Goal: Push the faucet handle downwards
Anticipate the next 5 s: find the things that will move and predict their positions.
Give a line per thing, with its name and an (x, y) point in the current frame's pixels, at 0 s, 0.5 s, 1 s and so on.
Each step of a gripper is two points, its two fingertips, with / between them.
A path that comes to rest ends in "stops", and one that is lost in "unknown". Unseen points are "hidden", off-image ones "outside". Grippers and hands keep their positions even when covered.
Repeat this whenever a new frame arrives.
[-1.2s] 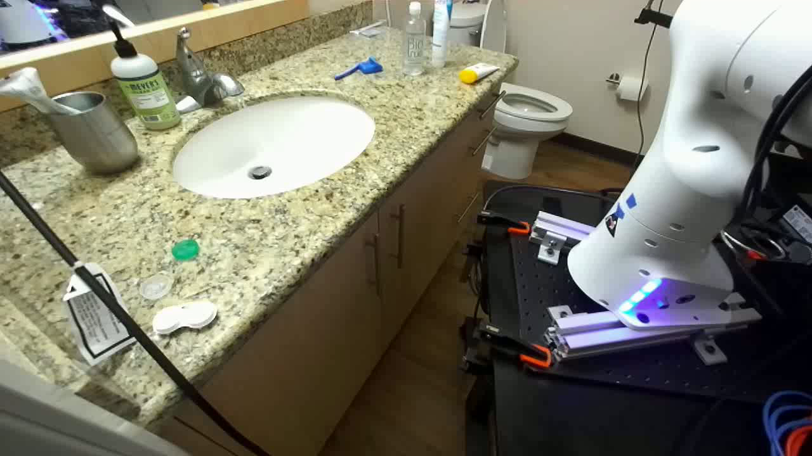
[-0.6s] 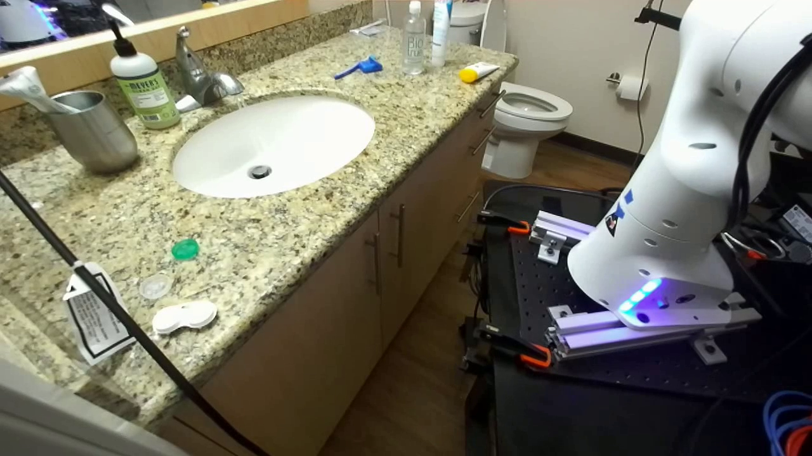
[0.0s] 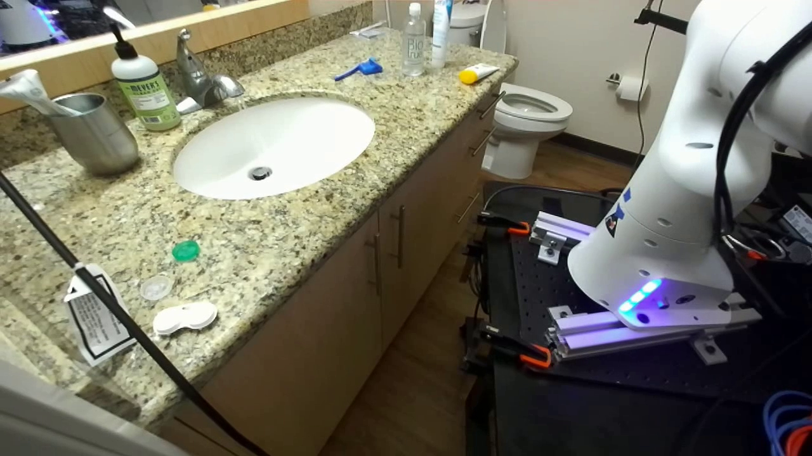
gripper: outside outside outside (288, 3)/(243, 9) (247, 4)/(198, 5) (236, 14)/(188, 15) (218, 27)/(169, 27) (228, 25)/(181, 26) (232, 31)/(184, 30) (243, 42)/(195, 41) (269, 61)/(223, 64)

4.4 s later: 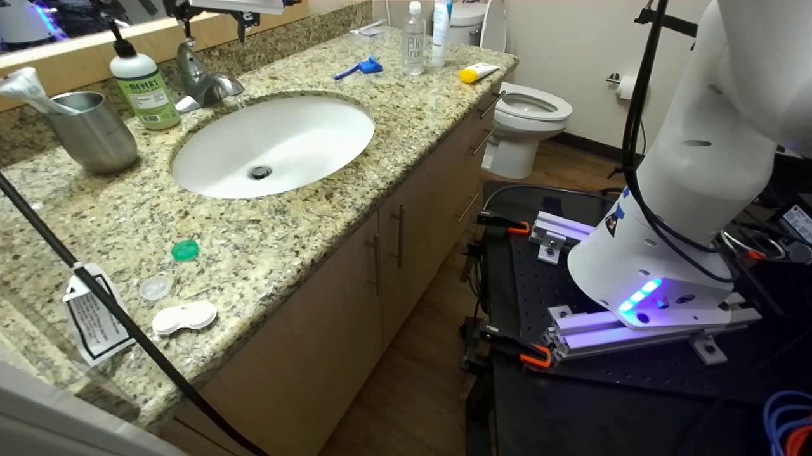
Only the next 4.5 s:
gripper: (238, 38)/(190, 36) (265, 57)/(219, 59) (268, 60)/(222, 63) (270, 50)/(225, 54) (241, 21)/(193, 17) (238, 40)/(188, 39) (238, 43)/(189, 43) (243, 44)/(194, 45) (262, 46)/(217, 51) (279, 58)/(237, 66)

